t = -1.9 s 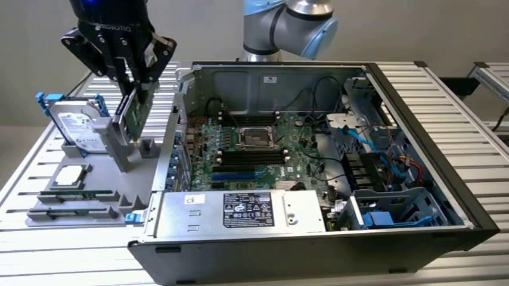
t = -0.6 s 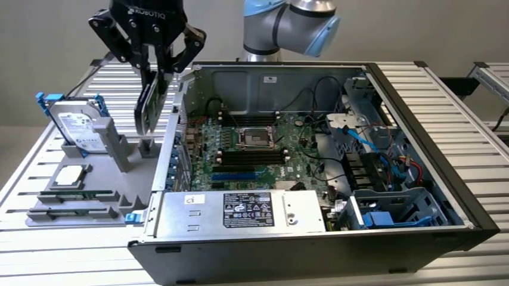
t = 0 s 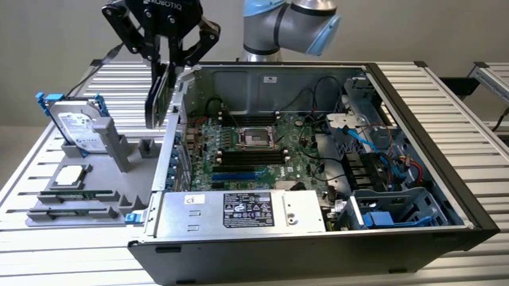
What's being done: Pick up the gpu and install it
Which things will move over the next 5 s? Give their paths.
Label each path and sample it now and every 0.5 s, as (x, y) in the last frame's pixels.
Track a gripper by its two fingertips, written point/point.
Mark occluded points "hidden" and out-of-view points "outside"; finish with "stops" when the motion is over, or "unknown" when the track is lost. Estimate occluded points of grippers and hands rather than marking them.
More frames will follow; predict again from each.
graphics card: (162, 93) (174, 89) (189, 88) (204, 89) (216, 91) (225, 93) (234, 95) (240, 95) (247, 96) (254, 97) (254, 96)
gripper: (170, 83)/(158, 81) (181, 79)/(168, 76) (197, 78)/(184, 75) (212, 79)/(199, 76) (222, 82)/(210, 79) (231, 85)/(219, 82) (238, 86)/(226, 85) (244, 88)/(232, 86) (251, 88)/(239, 87) (257, 88)/(246, 87) (260, 88)/(248, 87)

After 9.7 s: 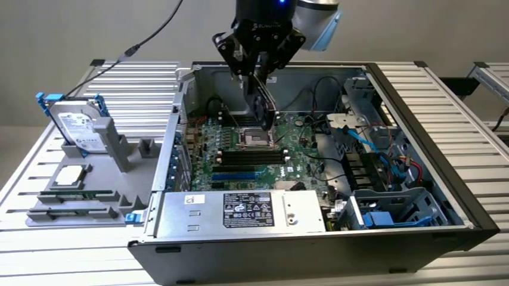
gripper: (258, 89)/(248, 91) (257, 91)/(248, 93) (256, 92)/(247, 95) (255, 93)/(247, 96) (255, 93)/(247, 97) (254, 93)/(247, 98) (254, 94)/(248, 98) (253, 94)/(248, 99) (253, 95)/(248, 100) (254, 96)/(250, 102) (255, 98)/(252, 104)

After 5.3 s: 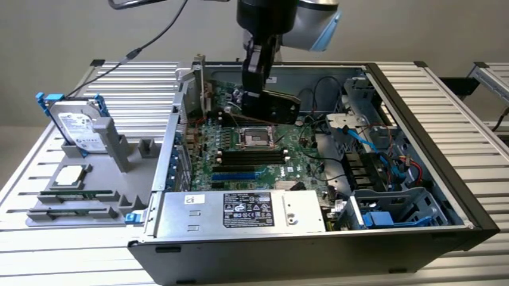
graphics card: (251, 102) (252, 103) (253, 105) (254, 106) (249, 107) (246, 108) (245, 109) (241, 114) (236, 120) (234, 122) (234, 124)
gripper: (256, 99)/(254, 105) (258, 100)/(257, 107) (259, 101)/(259, 108) (258, 102)/(259, 109) (255, 102)/(255, 109) (251, 103)/(252, 109) (251, 104)/(251, 110) (248, 111)/(249, 117) (242, 116)/(243, 123) (241, 119)/(242, 125) (241, 121)/(242, 128)

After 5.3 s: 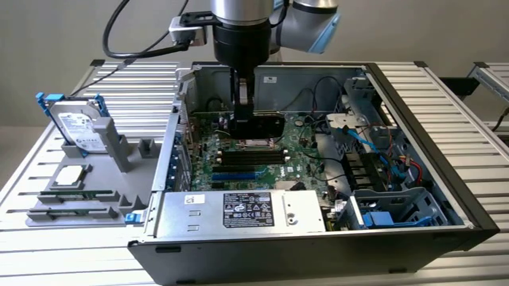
graphics card: (235, 126) (235, 127) (235, 127) (235, 129) (234, 130) (233, 132) (232, 135) (231, 137) (231, 140) (231, 144) (231, 146)
gripper: (241, 122)/(242, 128) (242, 122)/(242, 129) (242, 123)/(242, 130) (242, 125)/(242, 131) (241, 126)/(241, 133) (240, 127)/(240, 134) (239, 130)/(239, 137) (238, 132)/(238, 139) (238, 136)/(238, 142) (238, 140)/(238, 147) (238, 142)/(238, 149)

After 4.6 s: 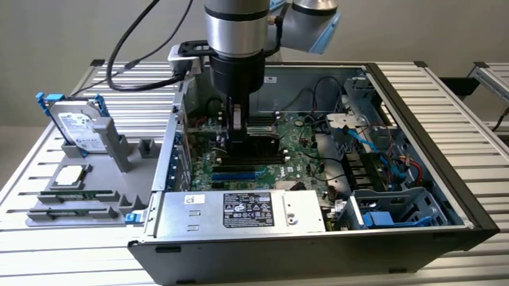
graphics card: (231, 145) (231, 147) (231, 149) (231, 152) (231, 154) (231, 156) (231, 157) stops
gripper: (238, 140)/(238, 147) (238, 142)/(238, 149) (238, 144)/(238, 151) (237, 147)/(237, 154) (237, 149)/(237, 156) (237, 151)/(237, 158) stops

